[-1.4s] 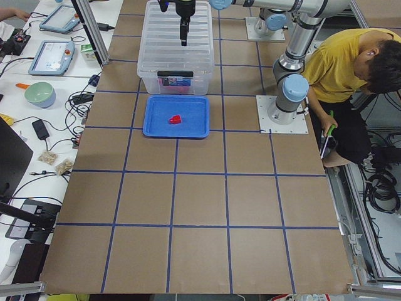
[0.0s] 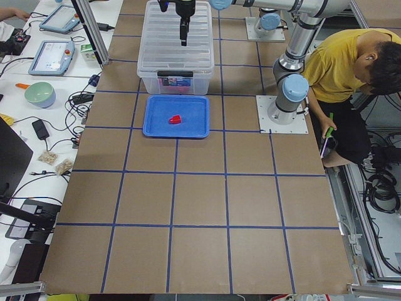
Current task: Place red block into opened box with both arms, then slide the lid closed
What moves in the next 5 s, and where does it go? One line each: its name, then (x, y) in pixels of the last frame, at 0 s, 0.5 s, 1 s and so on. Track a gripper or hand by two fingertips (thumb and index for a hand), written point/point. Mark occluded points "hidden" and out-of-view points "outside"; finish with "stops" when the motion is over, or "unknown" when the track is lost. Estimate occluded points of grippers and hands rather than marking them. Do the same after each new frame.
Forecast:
clear ribbed box lid: (177, 34) (177, 32) (177, 30) (177, 27) (177, 24) (177, 21) (177, 18) (177, 15) stops
robot's left gripper: (184, 47)/(186, 34) (184, 47)/(186, 34) (184, 47)/(186, 34) (184, 47)/(186, 34) (184, 47)/(186, 35) (183, 60)/(184, 47) (182, 97)/(181, 83) (180, 115)/(177, 101) (180, 121)/(178, 107) (183, 125)/(179, 111) (178, 123)/(177, 117)
robot's right gripper: outside (176, 8)/outside (175, 6)/outside (175, 3)/outside outside outside outside outside outside outside outside

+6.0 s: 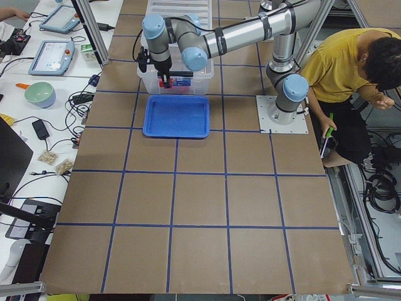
red block: (165, 83) (172, 69) (177, 62) (180, 68) (183, 70) stops
hand of person in yellow on the right: (390, 98)/(393, 105) (388, 100)/(387, 108) (387, 100)/(383, 110) outside outside outside outside outside outside outside outside
robot's left gripper: (169, 87)/(168, 81) (173, 61)/(174, 57) (179, 65)/(180, 61) (182, 71)/(183, 67) (182, 72)/(183, 64) (176, 62)/(177, 50) (177, 51)/(179, 38) (179, 49)/(181, 35) stops

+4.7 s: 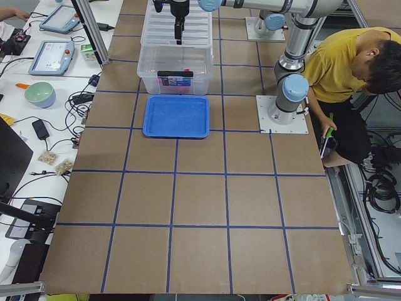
clear ribbed box lid: (177, 14) (177, 14) (177, 14) (177, 14) (177, 14) (177, 14) (177, 15) (177, 17) (177, 23) (177, 29) (177, 33)
hand of person in yellow on the right: outside outside outside outside (391, 97)/(393, 103) (387, 108)/(391, 114) (380, 128)/(387, 132) (374, 147)/(383, 149) (374, 149)/(383, 153) (373, 150)/(382, 156) (372, 152)/(381, 157)
robot's right gripper: outside outside outside outside outside outside outside outside outside outside (180, 2)/outside

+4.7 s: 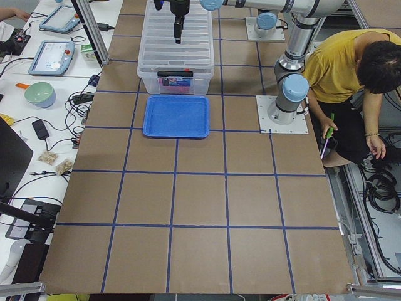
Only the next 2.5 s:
hand of person in yellow on the left: (337, 129)/(325, 139) (336, 130)/(324, 138) (336, 128)/(324, 137) (338, 125)/(326, 135) (339, 121)/(328, 133) (339, 121)/(329, 133)
hand of person in yellow on the right: (373, 151)/(382, 157) (372, 153)/(380, 157) (370, 154)/(378, 157) (369, 153)/(376, 157) (368, 153)/(373, 157) (367, 154)/(371, 156)
robot's right gripper: (180, 2)/outside (179, 3)/outside (178, 1)/outside outside outside outside

